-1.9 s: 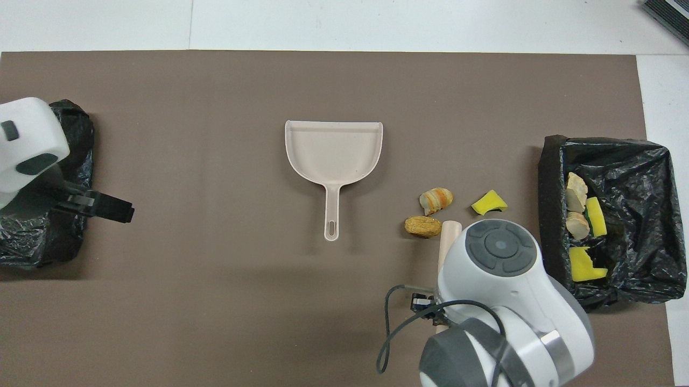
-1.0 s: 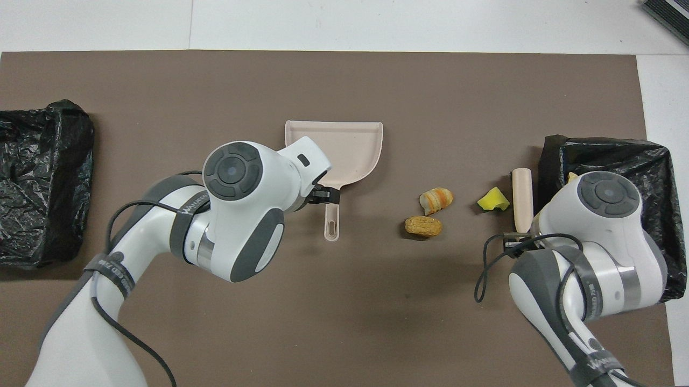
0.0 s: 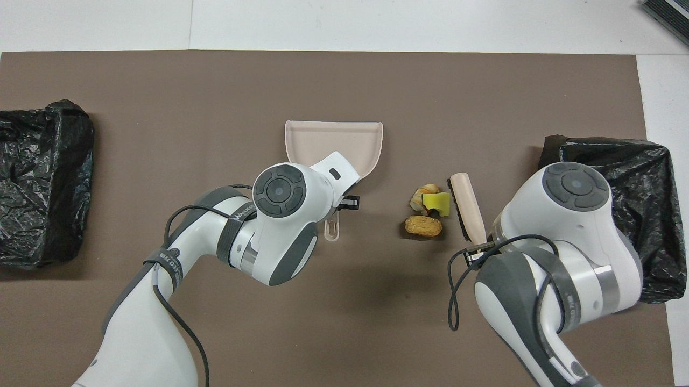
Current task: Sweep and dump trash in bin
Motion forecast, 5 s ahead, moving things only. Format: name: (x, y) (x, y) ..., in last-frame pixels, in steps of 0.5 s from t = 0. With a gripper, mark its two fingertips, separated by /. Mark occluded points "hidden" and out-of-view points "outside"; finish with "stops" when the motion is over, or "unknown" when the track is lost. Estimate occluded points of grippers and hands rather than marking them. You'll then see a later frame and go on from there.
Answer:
beige dustpan: (334, 161) (339, 160) (324, 171) (306, 178) (307, 196) (335, 226) (343, 227) (343, 227) (343, 227) (343, 227) (334, 220)
beige hand brush: (477, 234) (487, 236) (490, 243) (484, 245) (470, 247) (448, 250) (410, 254) (378, 249) (372, 248) (383, 245) (395, 240)
striped croissant piece: (425, 197) (425, 198) (425, 198) (425, 198) (422, 199) (413, 201) (363, 207) (333, 207) (327, 206) (329, 206) (321, 198)
brown bread roll: (423, 226) (423, 226) (423, 226) (423, 226) (421, 226) (415, 227) (343, 223) (331, 237) (331, 240) (331, 240) (320, 232)
yellow-green sponge piece: (436, 202) (450, 200) (451, 199) (452, 199) (446, 198) (429, 196) (384, 202) (350, 198) (342, 196) (347, 191) (342, 184)
robot's left gripper: (344, 202)/(321, 201) (337, 205)/(324, 204) (323, 212)/(310, 210) (268, 204)/(257, 197) (261, 232)/(254, 221) (293, 260)/(287, 247) (299, 256)/(294, 244) (301, 255)/(295, 243) (300, 255)/(294, 243) (300, 254)/(294, 242) (288, 243)/(283, 231)
robot's right gripper: (493, 263)/(481, 266) (510, 266)/(497, 268) (505, 270)/(494, 272) (500, 273)/(488, 275) (477, 274)/(465, 274) (454, 277)/(443, 278) (415, 281)/(405, 282) (373, 275)/(363, 276) (394, 276)/(382, 278) (403, 276)/(390, 277) (407, 275)/(395, 275)

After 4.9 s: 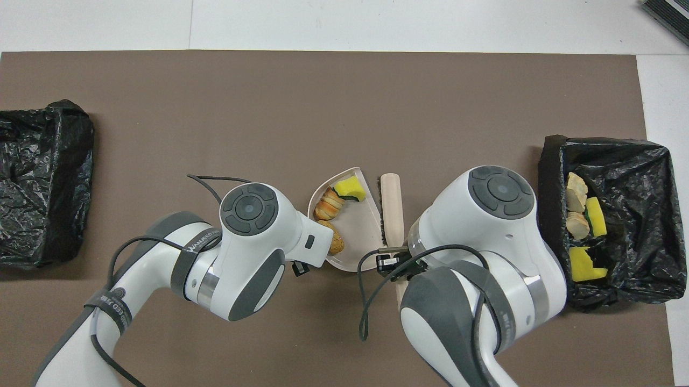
beige dustpan: (342, 225) (296, 198) (196, 182) (87, 181) (8, 180) hidden hidden hidden (11, 184) (41, 184) (183, 167)
beige hand brush: (395, 240) (397, 240) (359, 267) (333, 297) (317, 316) stops
striped croissant piece: (329, 203) (285, 177) (192, 158) (83, 155) (11, 154) hidden hidden (13, 193) hidden hidden hidden
brown bread roll: (329, 238) (278, 208) (174, 189) (69, 189) (0, 189) hidden hidden (34, 211) hidden hidden hidden
yellow-green sponge piece: (350, 188) (311, 164) (220, 152) (112, 152) (28, 152) (8, 160) (4, 168) (25, 163) hidden hidden hidden
robot's left gripper: (290, 245)/(284, 232) (244, 220)/(240, 207) (130, 194)/(130, 180) outside outside outside outside outside outside (23, 185)/(27, 169) (172, 190)/(166, 177)
robot's right gripper: (407, 275)/(395, 275) (406, 274)/(394, 275) (370, 299)/(357, 300) (324, 342)/(312, 342) (322, 349)/(310, 349) (333, 342)/(297, 342) (393, 284)/(345, 285) (480, 207)/(432, 212) (583, 178)/(532, 179) (626, 178)/(570, 177) (648, 196)/(590, 192)

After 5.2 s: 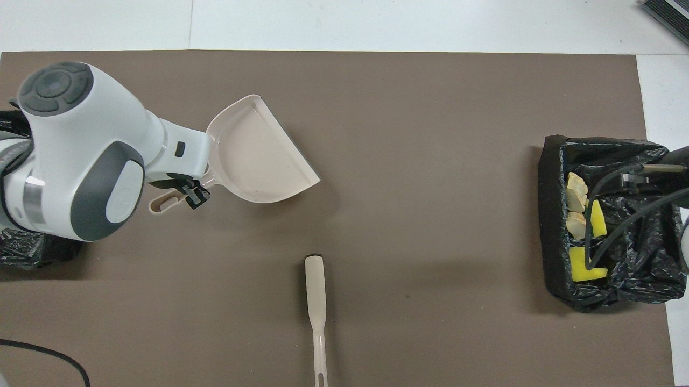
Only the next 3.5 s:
beige dustpan: (251, 158) (289, 160) (307, 168) (312, 165) stops
robot's left gripper: (205, 194)/(197, 182) (277, 209)/(263, 205) (305, 210)/(292, 208) (313, 204)/(301, 203) (320, 203)/(285, 201) (254, 181)/(209, 179) (88, 178)/(31, 176) (31, 195)/outside
robot's right gripper: (651, 198)/(592, 193) (656, 201)/(597, 196) (658, 196)/(600, 190) (658, 184)/(601, 177) (662, 185)/(604, 178) (663, 189)/(606, 182) stops

